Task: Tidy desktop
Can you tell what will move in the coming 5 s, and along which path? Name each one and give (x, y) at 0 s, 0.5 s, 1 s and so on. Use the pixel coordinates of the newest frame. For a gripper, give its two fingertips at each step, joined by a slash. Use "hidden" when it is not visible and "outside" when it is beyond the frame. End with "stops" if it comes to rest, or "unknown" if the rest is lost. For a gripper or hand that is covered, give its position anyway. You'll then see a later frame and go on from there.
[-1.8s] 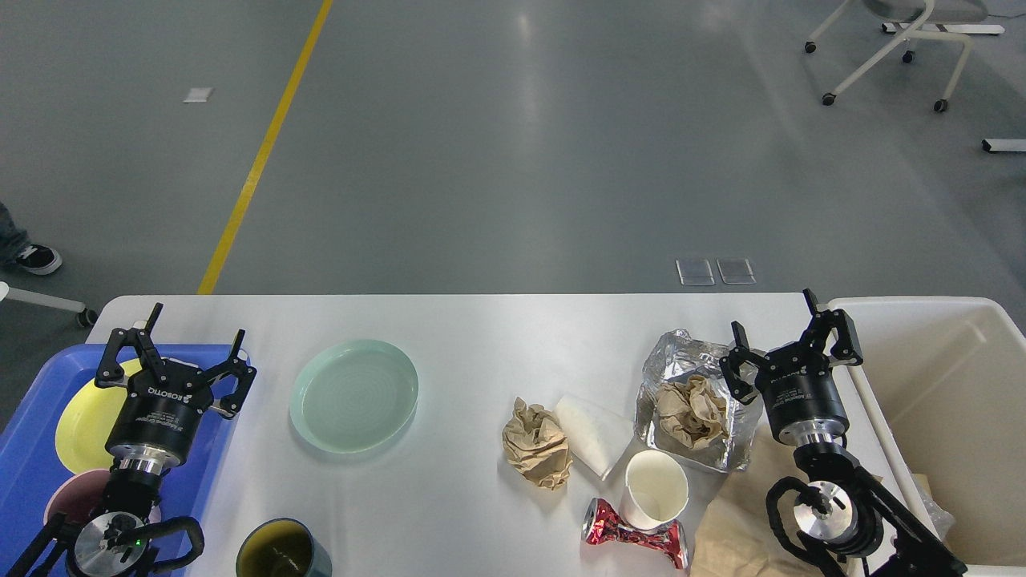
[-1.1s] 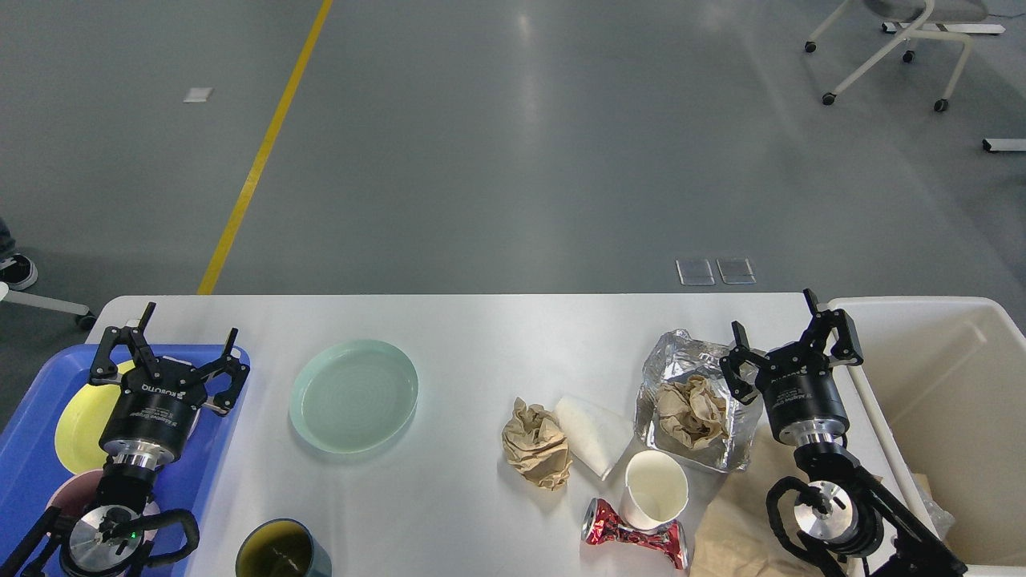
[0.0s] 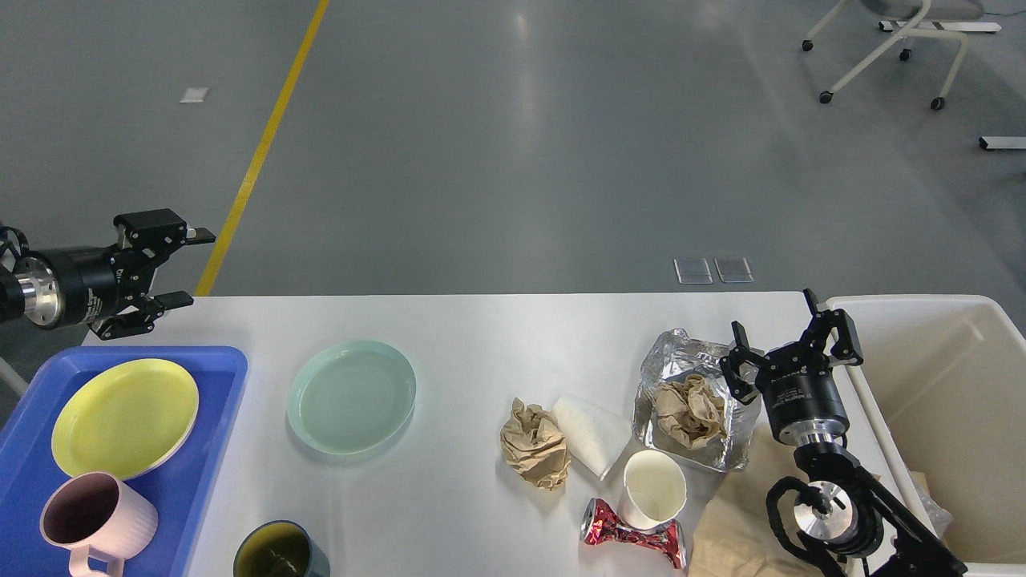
dark teal mug: (284, 555) (284, 555) (284, 555) (284, 555) (284, 555) (284, 555) (284, 555) (283, 555) (272, 547) (266, 506) (277, 443)
robot's left gripper: (209, 238)/(191, 297) (232, 273)/(162, 293) (338, 334)/(248, 331) (351, 360)/(251, 367) (311, 440)/(219, 451) (277, 530)/(205, 518) (285, 552)/(221, 537) (262, 561)/(251, 557) (237, 554)/(237, 554) (226, 517)/(226, 517) (224, 433)/(224, 433)

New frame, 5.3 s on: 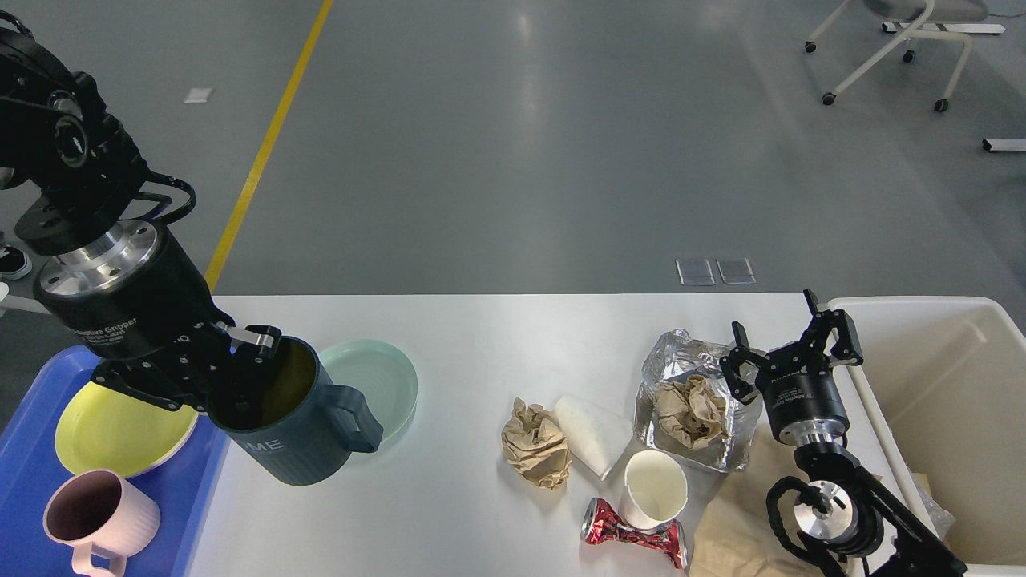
dark teal mug: (290, 412) (149, 359) (2, 406) (0, 483) (1, 517) (5, 541) (13, 550) stops
robot's left gripper: (248, 419)/(248, 419) (141, 382)/(140, 382) outside outside outside outside outside outside (181, 243)/(94, 261) (325, 299)/(229, 315) (325, 325)/(226, 345)

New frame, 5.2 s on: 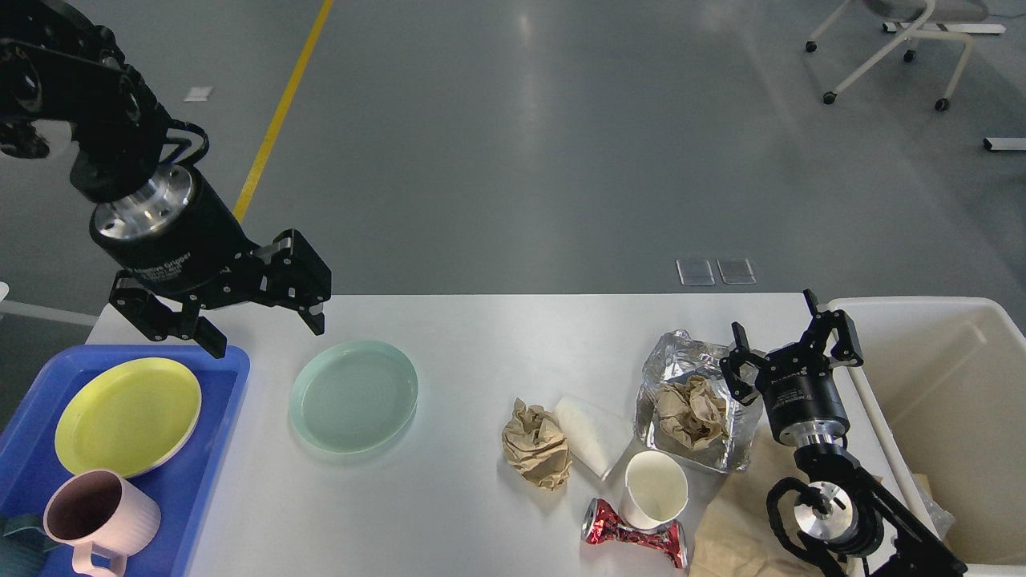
pale green plate: (354, 397) (354, 397) (354, 397) (354, 397) (354, 397) (357, 401) (365, 400) (356, 368) (337, 323) (267, 300) (128, 318)
robot's left gripper: (316, 323)/(228, 342) (291, 377)/(228, 414) (275, 407)/(222, 449) (308, 404)/(268, 438) (297, 424)/(279, 437) (299, 429)/(294, 433) (305, 441)/(305, 441) (280, 390)/(280, 390) (263, 342)/(263, 342) (197, 325)/(197, 325) (38, 363)/(38, 363)

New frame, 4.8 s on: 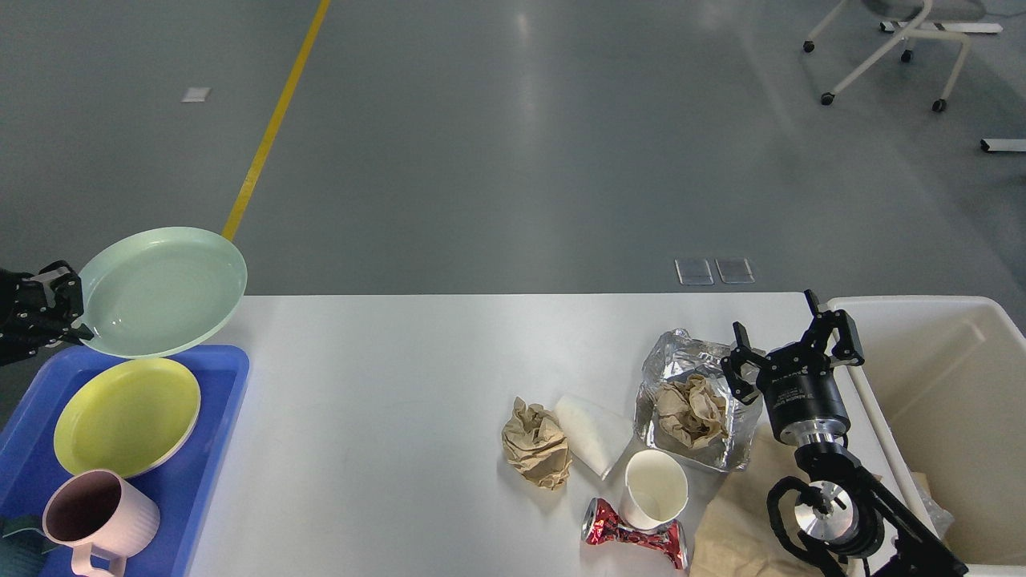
pale green plate: (162, 292) (104, 354) (115, 398) (123, 406) (128, 414) stops
robot's left gripper: (79, 336)/(79, 336) (25, 408)/(25, 408) (46, 446)/(46, 446) (64, 438)/(36, 466) (64, 417)/(15, 466) (65, 287)/(20, 345) (168, 166)/(157, 234) (162, 98)/(217, 161) (212, 224)/(276, 256) (225, 271)/(291, 295) (186, 229)/(256, 257)

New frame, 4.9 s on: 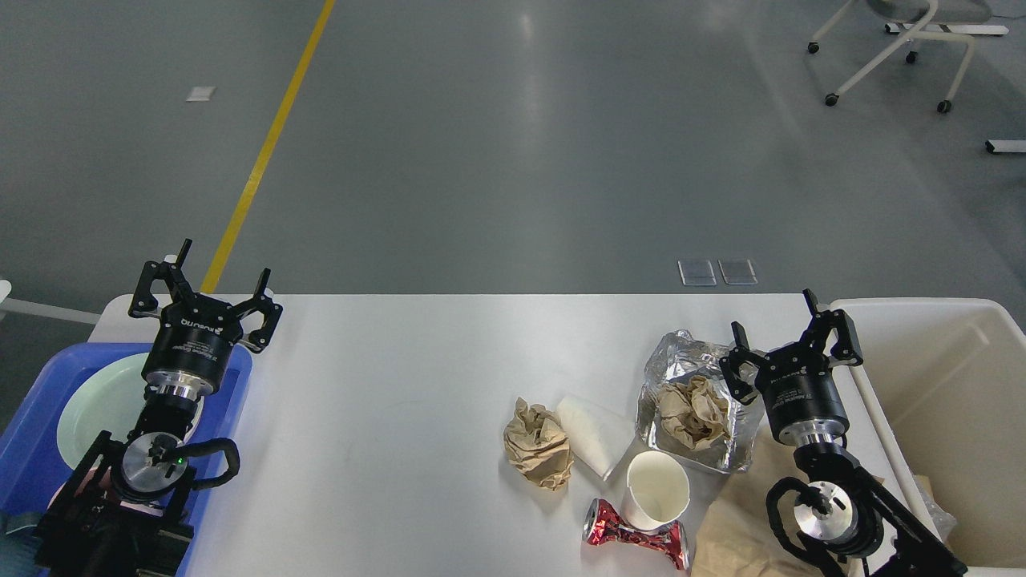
robot's left gripper: (202, 245)/(270, 273) (161, 242)/(236, 263) (177, 274)/(249, 297) stops
robot's right gripper: (805, 290)/(741, 319) (805, 290)/(741, 320) (805, 290)/(741, 320) (805, 290)/(741, 320) (805, 290)/(741, 320) (801, 288)/(738, 318) (835, 279)/(766, 306) (834, 287)/(767, 315) (837, 291)/(770, 319) (835, 283)/(769, 311) (795, 243)/(747, 291)

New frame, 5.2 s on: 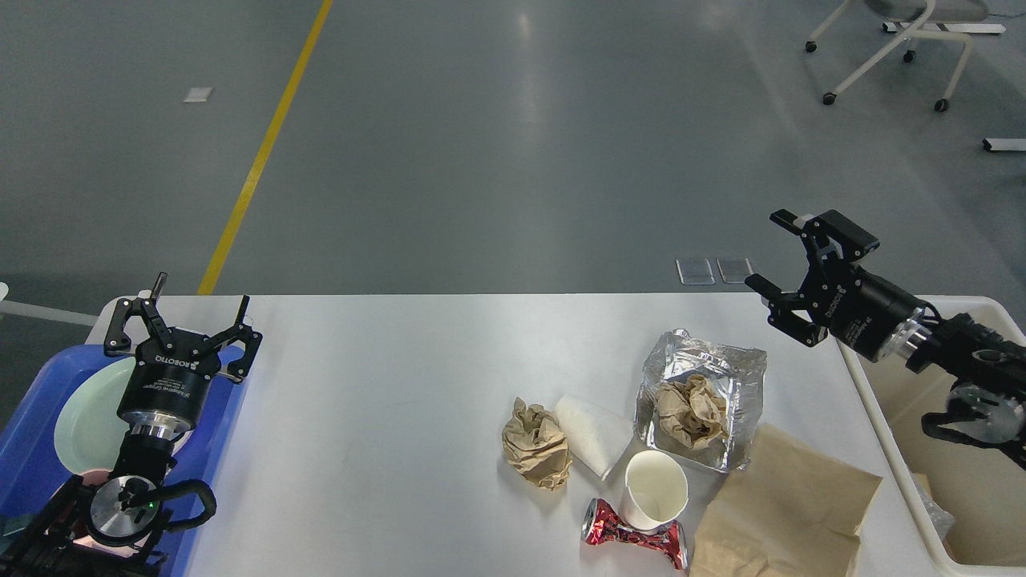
flat brown paper bag: (782, 513) (782, 513) (782, 513) (782, 513) (782, 513) (782, 513) (782, 513) (780, 511) (777, 509) (802, 496) (872, 462)
robot's right gripper: (773, 215)/(747, 273) (739, 260)/(776, 302) (766, 333)/(852, 337) (778, 351)/(881, 357) (789, 375)/(889, 388) (840, 488)/(931, 518) (800, 514)/(876, 552) (790, 544)/(811, 557) (803, 548)/(803, 548) (816, 549)/(816, 549) (911, 493)/(911, 493)

